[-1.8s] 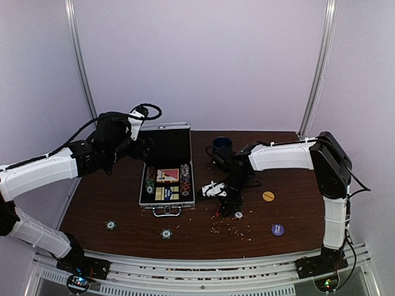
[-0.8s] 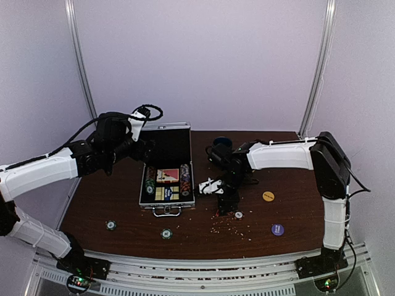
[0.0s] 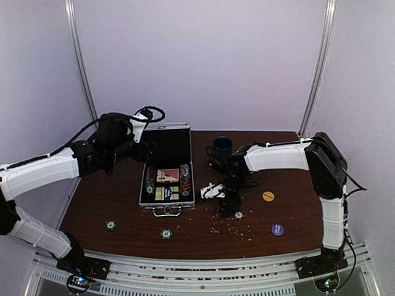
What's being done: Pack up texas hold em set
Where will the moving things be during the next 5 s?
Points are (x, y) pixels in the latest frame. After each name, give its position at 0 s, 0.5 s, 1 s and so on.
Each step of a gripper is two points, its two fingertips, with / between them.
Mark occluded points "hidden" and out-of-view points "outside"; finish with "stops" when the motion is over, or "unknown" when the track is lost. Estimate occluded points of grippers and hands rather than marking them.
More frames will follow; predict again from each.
black and red triangular button: (223, 210) (214, 204) (204, 199) (181, 179) (170, 174) (168, 175) (167, 175) (167, 175) (167, 175) (167, 175) hidden
robot's left gripper: (133, 131)/(156, 145) (134, 132)/(157, 146) (134, 133)/(157, 147) (123, 128)/(148, 140) (117, 124)/(143, 135) (118, 125)/(143, 135) (118, 125)/(144, 135) (118, 125)/(144, 135) (121, 126)/(145, 137) (148, 139)/(164, 153) (181, 187)/(188, 201)
robot's right gripper: (224, 217)/(221, 201) (223, 217)/(220, 204) (211, 210)/(209, 197) (183, 185)/(185, 171) (170, 171)/(174, 157) (167, 177)/(171, 163) (167, 176)/(171, 158) (167, 179)/(171, 160) (181, 202)/(180, 190) (197, 185)/(196, 177) (246, 181)/(251, 172)

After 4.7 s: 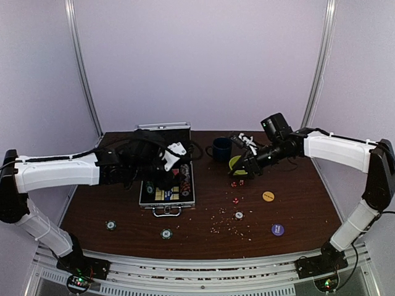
orange round button: (268, 196) (268, 196) (268, 196) (268, 196) (268, 196) (268, 197) (268, 198) (262, 202) (210, 184) (175, 170) hidden
robot's left gripper: (173, 161)/(184, 177) (184, 194)/(191, 210) (183, 196)/(190, 214) (182, 198)/(189, 215) (180, 199)/(188, 216) (179, 199)/(187, 216) (179, 199)/(186, 216) (174, 196)/(183, 214) (129, 164)/(147, 177) (101, 152)/(126, 158) (102, 152)/(127, 158)
robot's right gripper: (229, 176)/(233, 169) (253, 185)/(259, 176) (262, 194)/(270, 182) (266, 198)/(273, 187) (265, 201)/(272, 190) (264, 202)/(270, 193) (265, 202)/(270, 194) (263, 204)/(267, 197) (209, 186)/(211, 177) (171, 173)/(175, 165) (165, 172)/(170, 164)

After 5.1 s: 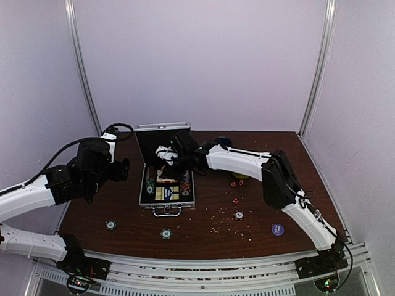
purple round button: (278, 229) (278, 229) (278, 229) (278, 229) (278, 229) (278, 229) (277, 230) (276, 230) (275, 230) (233, 213) (187, 197)
robot's left gripper: (103, 152)/(127, 159) (104, 153)/(129, 160) (105, 153)/(130, 161) (108, 153)/(132, 163) (112, 153)/(135, 164) (112, 154)/(136, 165) (114, 154)/(137, 166) (114, 154)/(137, 166) (114, 154)/(137, 166) (113, 154)/(136, 165) (102, 147)/(127, 156)
robot's right gripper: (165, 174)/(170, 165) (164, 174)/(171, 163) (175, 174)/(182, 162) (242, 209)/(243, 198) (279, 235)/(276, 220) (281, 235)/(278, 219) (282, 236)/(279, 221) (279, 237)/(276, 223) (277, 236)/(275, 225) (222, 206)/(223, 195) (169, 190)/(172, 182)

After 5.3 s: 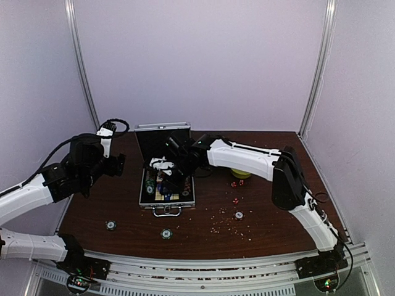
green poker chip: (166, 234) (166, 234) (166, 234) (166, 234) (166, 234) (166, 234) (166, 234) hidden hidden (171, 195) (174, 196)
robot's left gripper: (99, 146)/(123, 154) (99, 146)/(124, 154) (100, 146)/(124, 154) (119, 155)/(138, 165) (157, 192)/(168, 206) (163, 224)/(172, 239) (162, 227)/(169, 241) (164, 230)/(169, 239) (163, 228)/(167, 236) (144, 183)/(151, 188) (145, 179)/(152, 182)
robot's right gripper: (162, 193)/(166, 184) (164, 197)/(167, 187) (165, 198)/(169, 186) (183, 181)/(187, 166) (248, 174)/(254, 163) (259, 163)/(267, 152) (259, 164)/(267, 153) (259, 164)/(266, 153) (258, 166)/(265, 155) stops

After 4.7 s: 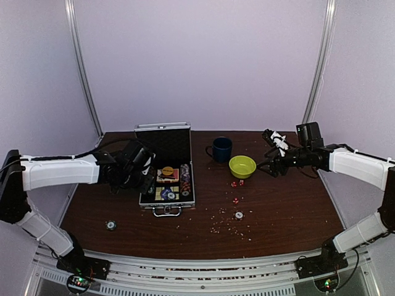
robot's left gripper: (143, 179)/(150, 182) (145, 178)/(157, 184) (165, 184)/(174, 188) (165, 193)/(176, 198) (169, 194)/(178, 198) (171, 192)/(178, 196) (169, 191)/(179, 197) (161, 191)/(170, 197) (160, 192)/(169, 198) (161, 192)/(169, 197) (159, 183)/(167, 188)

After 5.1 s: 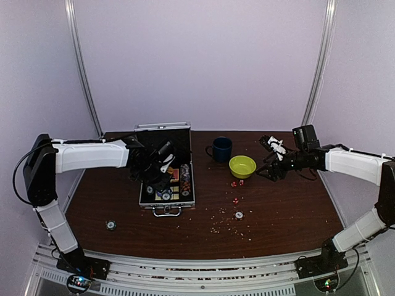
green poker chip: (166, 196) hidden hidden hidden (178, 195) stops
robot's left gripper: (158, 183)/(166, 188) (159, 192)/(170, 198) (166, 194)/(173, 198) (174, 194)/(180, 197) (174, 193)/(180, 196) (159, 172)/(169, 177) (152, 188)/(155, 189) (158, 186)/(160, 186) (158, 191)/(160, 192) (163, 195)/(163, 195) (167, 195)/(167, 195)
robot's right gripper: (257, 172)/(264, 161) (257, 172)/(264, 162) (256, 175)/(263, 164) (256, 176)/(263, 165) (256, 176)/(263, 165) (206, 166)/(211, 161) (187, 188)/(192, 187) (184, 194)/(190, 192) (180, 198)/(185, 195) (179, 199)/(185, 197) (176, 200)/(182, 199)

